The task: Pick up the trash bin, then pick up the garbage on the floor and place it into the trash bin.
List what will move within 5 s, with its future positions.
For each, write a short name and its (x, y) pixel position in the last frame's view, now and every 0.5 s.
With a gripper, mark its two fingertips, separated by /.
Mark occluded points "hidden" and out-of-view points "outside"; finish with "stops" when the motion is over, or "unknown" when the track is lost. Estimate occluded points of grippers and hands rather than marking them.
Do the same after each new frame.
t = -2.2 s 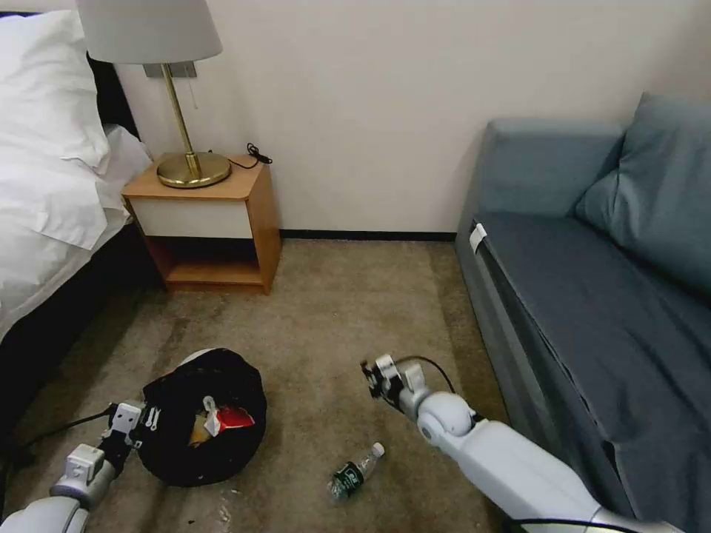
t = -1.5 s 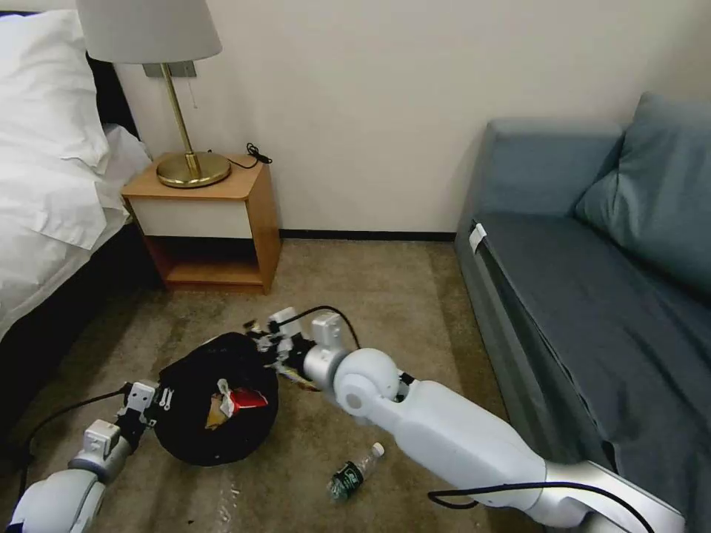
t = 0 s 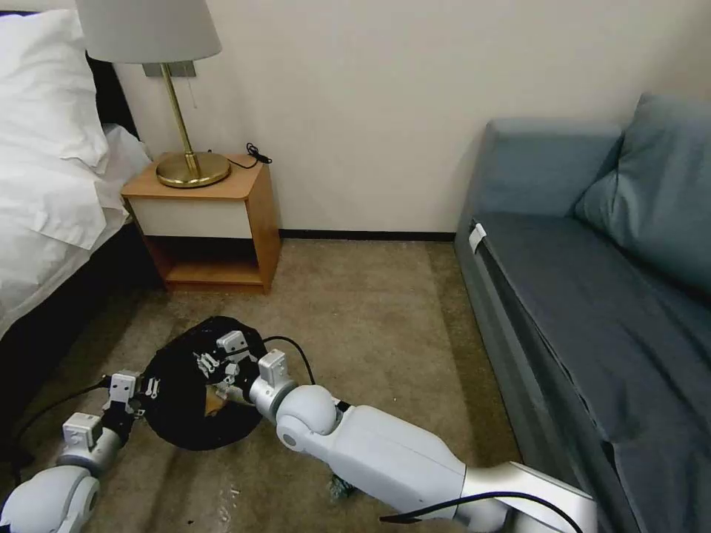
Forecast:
trash bin with black liner: (204, 383) (199, 388) (194, 393) (190, 407) (180, 413) (172, 408) (169, 403) (169, 402) stops
dark printed snack wrapper: (226, 390) (213, 406) (200, 422) (194, 438) (185, 444) (177, 439) (174, 434) (174, 434) (173, 432) stops
robot's left gripper: (163, 363)/(163, 363) (154, 364)/(155, 364) (149, 369)/(150, 370) (148, 380)/(148, 380) (140, 390)/(141, 390) (129, 382)/(130, 382) (126, 379)/(126, 379) (125, 378)/(126, 378) (125, 376)/(125, 376) stops
robot's right gripper: (204, 339)/(191, 347) (237, 329)/(201, 347) (337, 385)/(299, 407) (361, 430)/(325, 455) (373, 437)/(339, 459) (390, 447)/(357, 470) (397, 456)/(364, 479) (374, 452)/(340, 474) (371, 452)/(336, 474) (372, 463)/(336, 485) (367, 475)/(331, 495)

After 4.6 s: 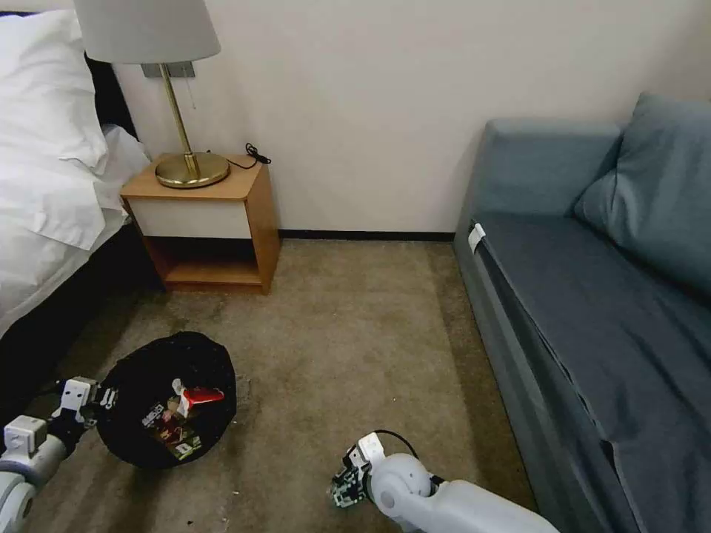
trash bin with black liner: (167, 400) (171, 395) (173, 394) (177, 393) (180, 393) (181, 393) (184, 395) (186, 396) (189, 391) (195, 385) (200, 383)
plastic bottle with green label: (354, 472) (355, 459) (363, 452) (368, 447) (369, 446) (368, 447) (367, 447) (361, 433) (337, 394) (266, 370) (178, 373)
dark printed snack wrapper: (171, 431) (177, 426) (178, 425) (181, 424) (185, 424) (187, 424) (189, 426) (192, 427) (194, 422) (200, 416) (208, 414)
robot's left gripper: (124, 374)/(124, 374) (129, 371)/(129, 371) (133, 369)/(133, 369) (133, 366)/(133, 367) (139, 370)/(139, 370) (141, 369)/(142, 369) (142, 373)/(143, 373) (143, 373)/(144, 374) (145, 369)/(145, 369) (154, 358)/(154, 358) (157, 363)/(157, 363)
robot's right gripper: (373, 467)/(337, 488) (367, 474)/(333, 493) (370, 459)/(338, 477) (400, 438)/(371, 465) (385, 414)/(366, 450) (374, 420)/(359, 459) (359, 432)/(349, 463) (359, 440)/(355, 451) (337, 387)/(333, 396) (280, 352)/(274, 362) (171, 376)/(162, 388)

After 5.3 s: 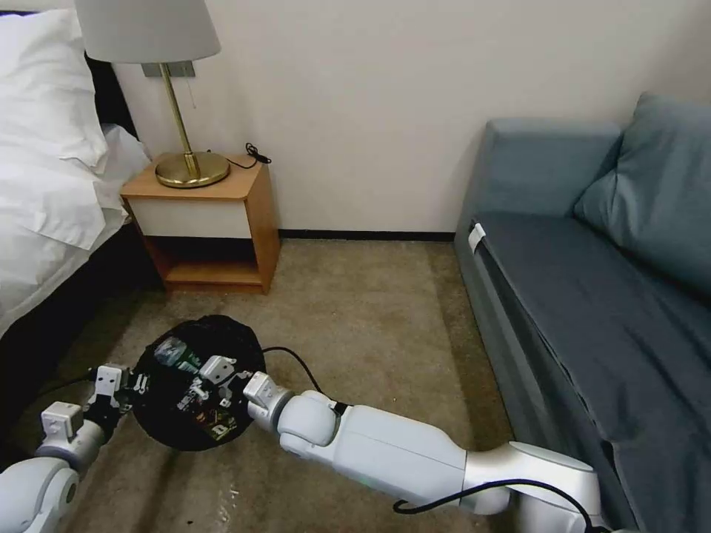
trash bin with black liner: (199, 382) (198, 384) (193, 373) (185, 380) (176, 388) (171, 390) (172, 385) stops
plastic bottle with green label: (191, 364) (207, 370) (198, 396) (192, 399) (187, 402) (185, 397) (188, 382) (191, 370) stops
robot's left gripper: (155, 361)/(155, 361) (155, 362)/(155, 362) (143, 362)/(144, 362) (140, 381)/(140, 380) (136, 409)/(137, 409) (124, 435)/(131, 427) (94, 435)/(131, 411) (70, 381)/(137, 371) (75, 365)/(141, 367) stops
robot's right gripper: (185, 364)/(177, 374) (210, 345)/(183, 373) (237, 294)/(193, 326) (321, 263)/(279, 286) (354, 280)/(314, 304) (354, 296)/(314, 320) (360, 318)/(321, 341) (392, 312)/(350, 325) (423, 318)/(382, 323) stops

